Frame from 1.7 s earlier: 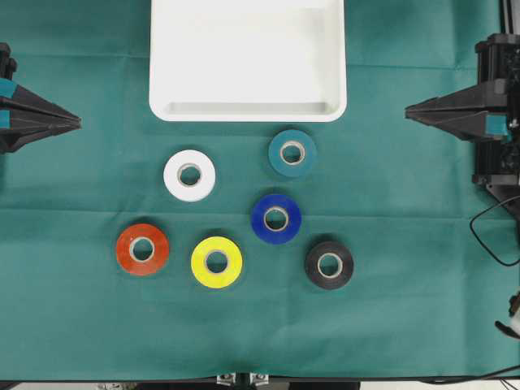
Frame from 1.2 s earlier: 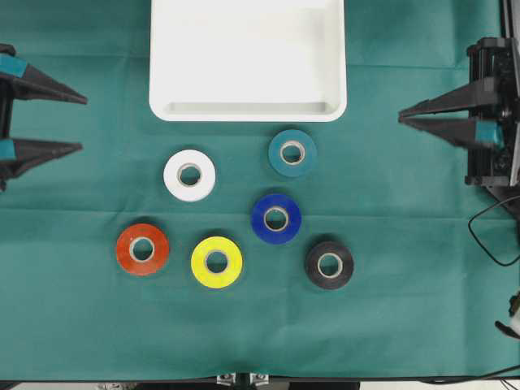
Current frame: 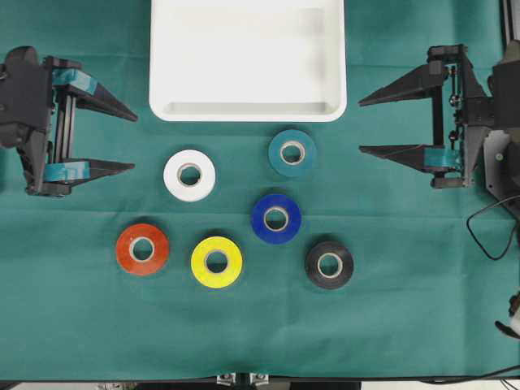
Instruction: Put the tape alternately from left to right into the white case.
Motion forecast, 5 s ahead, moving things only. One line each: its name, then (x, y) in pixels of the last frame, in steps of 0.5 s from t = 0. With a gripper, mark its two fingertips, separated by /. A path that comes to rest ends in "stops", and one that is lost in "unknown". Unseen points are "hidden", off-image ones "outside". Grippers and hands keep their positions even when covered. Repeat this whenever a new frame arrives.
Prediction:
robot's left gripper: (137, 121)/(133, 167) (145, 129)/(144, 172) (159, 134)/(158, 175) stops
robot's right gripper: (367, 155)/(365, 99) (336, 160)/(335, 108) (315, 161)/(316, 112) (308, 161)/(310, 112) (310, 161)/(311, 112) (311, 181)/(310, 132) (315, 207)/(312, 158) (320, 216)/(316, 167) (333, 246)/(328, 199) (333, 254)/(328, 207) (331, 265)/(328, 221)

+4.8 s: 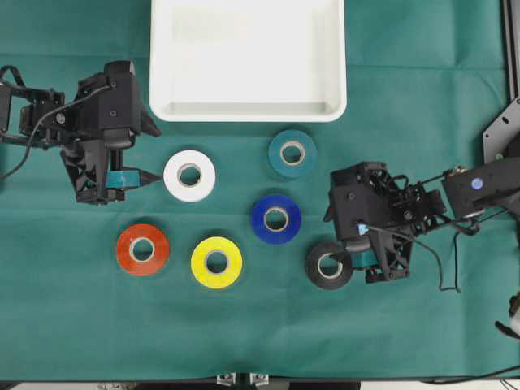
black tape roll: (329, 265) (329, 265) (329, 265) (325, 263) (318, 254) (311, 240) (299, 189) (294, 123) (299, 78) (301, 75) (302, 75)
robot's right gripper: (332, 261)/(328, 216) (326, 268)/(324, 224) (324, 268)/(323, 225) (318, 255)/(318, 242) (316, 256)/(316, 242) (311, 244)/(310, 229) (297, 183)/(298, 169) (295, 116)/(298, 102) (300, 69)/(305, 57) (303, 65)/(309, 53) (304, 65)/(309, 53)

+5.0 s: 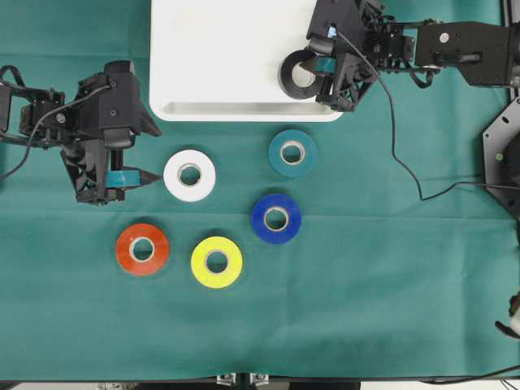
robot's left gripper: (160, 136)/(160, 177) (160, 136)/(160, 177) (159, 137)/(159, 177) (158, 137)/(158, 177) (159, 137)/(158, 177) (158, 148)/(157, 189) (148, 188)/(147, 228) (139, 200)/(139, 238) (149, 205)/(151, 243) (141, 205)/(142, 242) (142, 209)/(144, 244)
robot's right gripper: (304, 65)/(309, 53) (299, 76)/(315, 40) (295, 78)/(310, 41) (287, 121)/(294, 78) (302, 167)/(300, 122) (303, 169)/(301, 124) stops

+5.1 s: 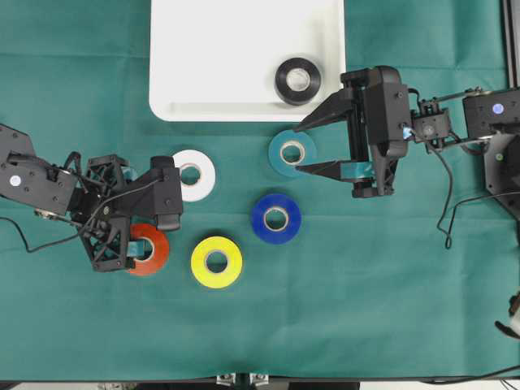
red tape roll: (142, 249) (139, 246) (141, 246) (149, 226) (174, 155) (209, 96) (238, 80) (241, 79) (244, 78) stops
robot's left gripper: (141, 214)/(142, 240) (140, 228)/(140, 231) (143, 229)/(143, 232) (149, 214)/(149, 217) (176, 137)/(176, 140) (213, 74)/(213, 78) (245, 63)/(245, 66) (250, 60)/(250, 64) (250, 45)/(248, 80) (251, 38)/(249, 80) (232, 67)/(227, 109)

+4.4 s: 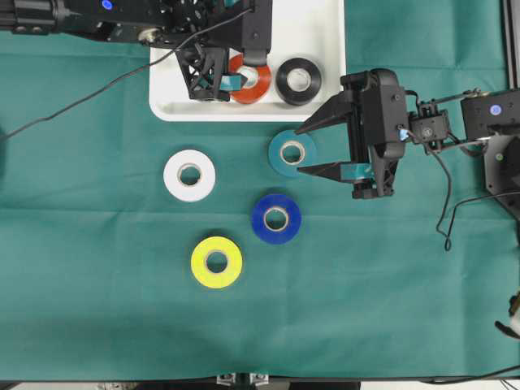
robot's left gripper: (251, 39)/(249, 81) (236, 56)/(232, 99) (214, 101)/(207, 144) (193, 130)/(187, 172) (185, 138)/(179, 180) stops
robot's right gripper: (303, 173)/(301, 130) (303, 173)/(301, 129) (303, 173)/(301, 129) (303, 173)/(301, 129) (303, 173)/(301, 129) (299, 199)/(294, 156) (289, 216)/(283, 173) (277, 216)/(273, 175) (274, 218)/(271, 178) (271, 216)/(269, 178) (268, 205)/(267, 191)

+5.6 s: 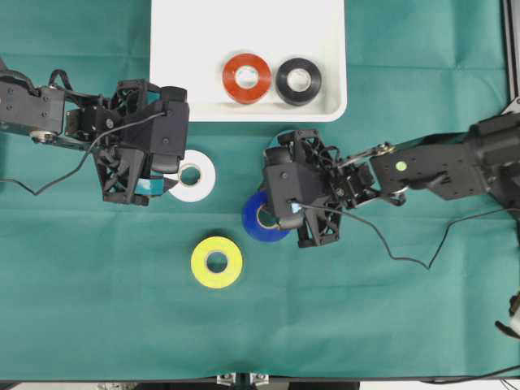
blue tape roll: (268, 216) (269, 211) (269, 179) (270, 97) (289, 46) (297, 34) (298, 30) (298, 30) stops
robot's right gripper: (265, 208)/(263, 194) (266, 203)/(265, 187) (267, 171)/(266, 155) (270, 88)/(272, 72) (293, 34)/(297, 19) (299, 24)/(304, 10) (301, 19)/(307, 6) (301, 19)/(307, 6) (295, 32)/outside (293, 44)/(307, 3) (307, 98)/(312, 51)

